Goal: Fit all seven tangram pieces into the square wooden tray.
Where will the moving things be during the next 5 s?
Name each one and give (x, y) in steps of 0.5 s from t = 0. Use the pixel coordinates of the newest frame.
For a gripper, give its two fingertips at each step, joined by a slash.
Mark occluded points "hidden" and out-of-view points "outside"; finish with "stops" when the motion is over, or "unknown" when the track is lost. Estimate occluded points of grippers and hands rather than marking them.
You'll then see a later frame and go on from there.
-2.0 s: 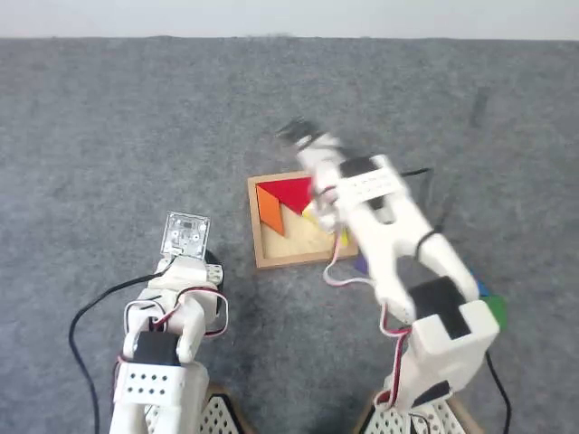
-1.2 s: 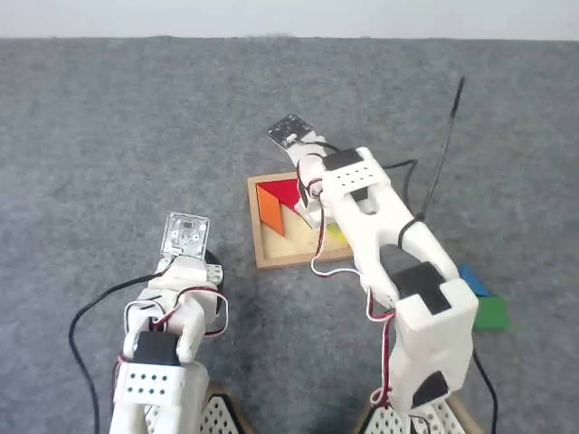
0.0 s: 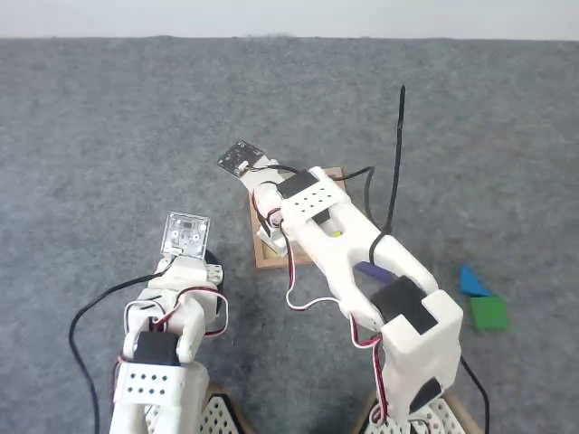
right gripper: (284, 230)/(290, 224) (295, 227)/(301, 222) (300, 226)/(306, 220) (298, 221)/(304, 216) (294, 216)/(300, 211) (303, 212)/(309, 206) (308, 209)/(315, 204) (305, 208)/(312, 203) (302, 207)/(309, 202) (290, 216)/(296, 210) (280, 223)/(286, 217)

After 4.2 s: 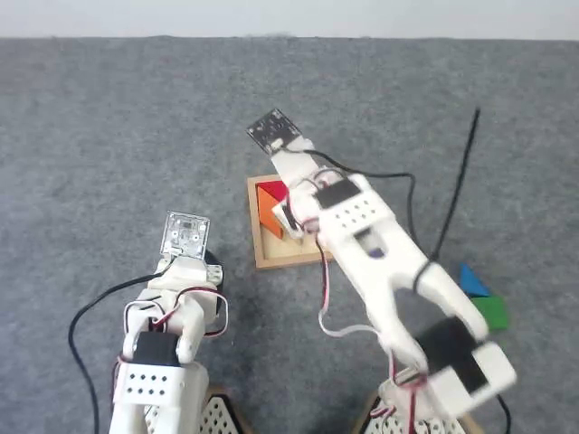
right gripper: (301, 207)/(308, 202) (282, 221)/(289, 216) (281, 221)/(287, 216) (284, 217)/(291, 212) (287, 214)/(294, 208) (282, 217)/(289, 211) (278, 219)/(285, 214) (283, 217)/(290, 212) stops

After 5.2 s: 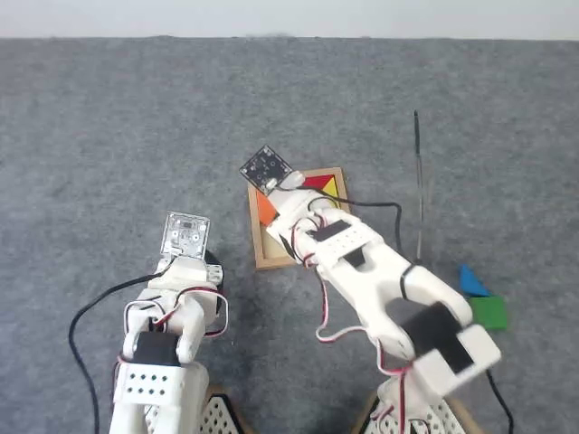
right gripper: (281, 215)/(288, 210) (279, 214)/(286, 209) (277, 214)/(284, 208) (294, 217)/(301, 212) (355, 227)/(364, 223) (454, 245)/(466, 244) (470, 282)/(482, 278) (489, 296)/(503, 292) (487, 303)/(504, 297) (487, 301)/(506, 293) (479, 305)/(503, 293)

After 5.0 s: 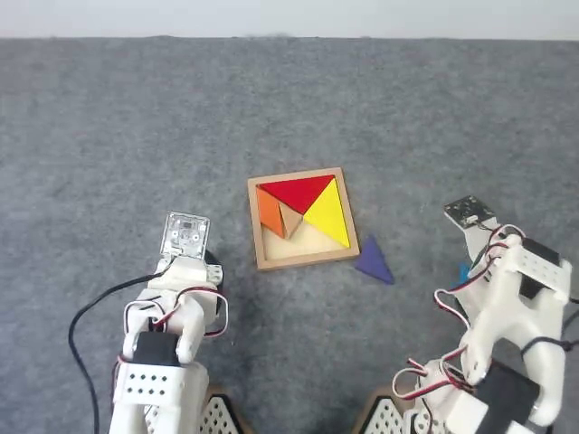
green square: hidden hidden hidden hidden (496, 327) (497, 325) (498, 324) hidden hidden hidden (310, 231)
right gripper: (479, 305)/(503, 293) (478, 313)/(511, 297) (485, 326)/(509, 303) (487, 335)/(510, 308) (489, 342)/(510, 313) (489, 340)/(508, 311) (486, 322)/(505, 294) (434, 287)/(454, 261) (336, 265)/(356, 241) (313, 254)/(333, 230) (300, 244)/(320, 219)

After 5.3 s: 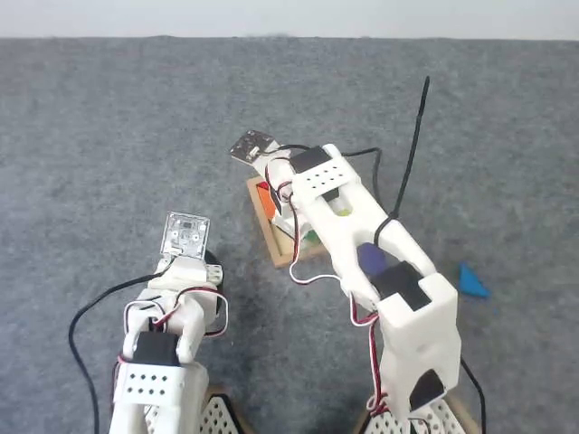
right gripper: (302, 240)/(322, 213) (308, 241)/(327, 216) (312, 242)/(330, 221) (341, 230)/(358, 213) (390, 240)/(409, 227) (411, 263)/(432, 255) (409, 266)/(432, 259) (419, 267)/(442, 262) (435, 275)/(461, 268) (447, 284)/(477, 271) (449, 284)/(480, 266)

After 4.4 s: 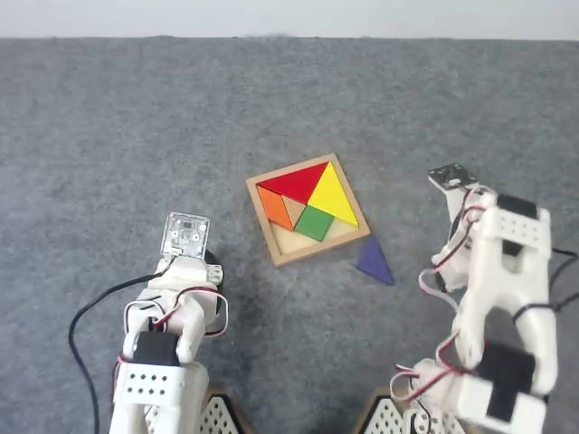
right gripper: (447, 284)/(476, 272) (448, 284)/(479, 267) (452, 286)/(484, 264) (461, 296)/(492, 273) (461, 294)/(494, 275) (461, 284)/(496, 278) (457, 279)/(493, 289) (458, 281)/(491, 291) (457, 289)/(487, 297) (443, 316)/(481, 309) (443, 319)/(479, 312)

